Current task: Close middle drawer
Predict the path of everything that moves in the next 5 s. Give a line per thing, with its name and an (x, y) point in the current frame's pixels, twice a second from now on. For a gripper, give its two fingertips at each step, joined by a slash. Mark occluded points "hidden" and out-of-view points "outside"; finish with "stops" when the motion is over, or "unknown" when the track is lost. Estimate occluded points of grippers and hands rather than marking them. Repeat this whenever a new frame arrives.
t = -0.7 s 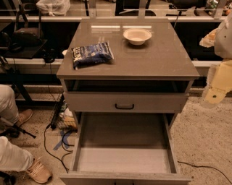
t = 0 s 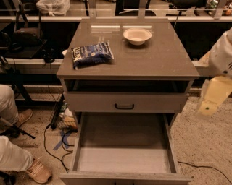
gray drawer with black handle: (124, 147) (124, 147) (124, 147) (124, 147) (124, 147) (124, 147) (124, 147) (124, 141) (124, 138) (124, 134) (124, 125)
robot gripper with yellow fingers: (202, 117)/(192, 66) (189, 143)/(183, 114) (177, 169)/(174, 162) (170, 175)/(168, 168) (163, 182)/(162, 179) (159, 184)/(159, 184) outside (152, 184)/(152, 184) (152, 183)/(150, 180) (150, 179)/(149, 173) (144, 169)/(144, 164)

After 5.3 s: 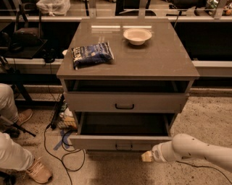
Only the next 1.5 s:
gray drawer with black handle: (124, 119) (124, 117) (124, 111) (124, 107)
robot gripper with yellow fingers: (140, 160)/(140, 156) (138, 149)/(138, 145) (138, 144)/(138, 140) (135, 134)/(135, 130)

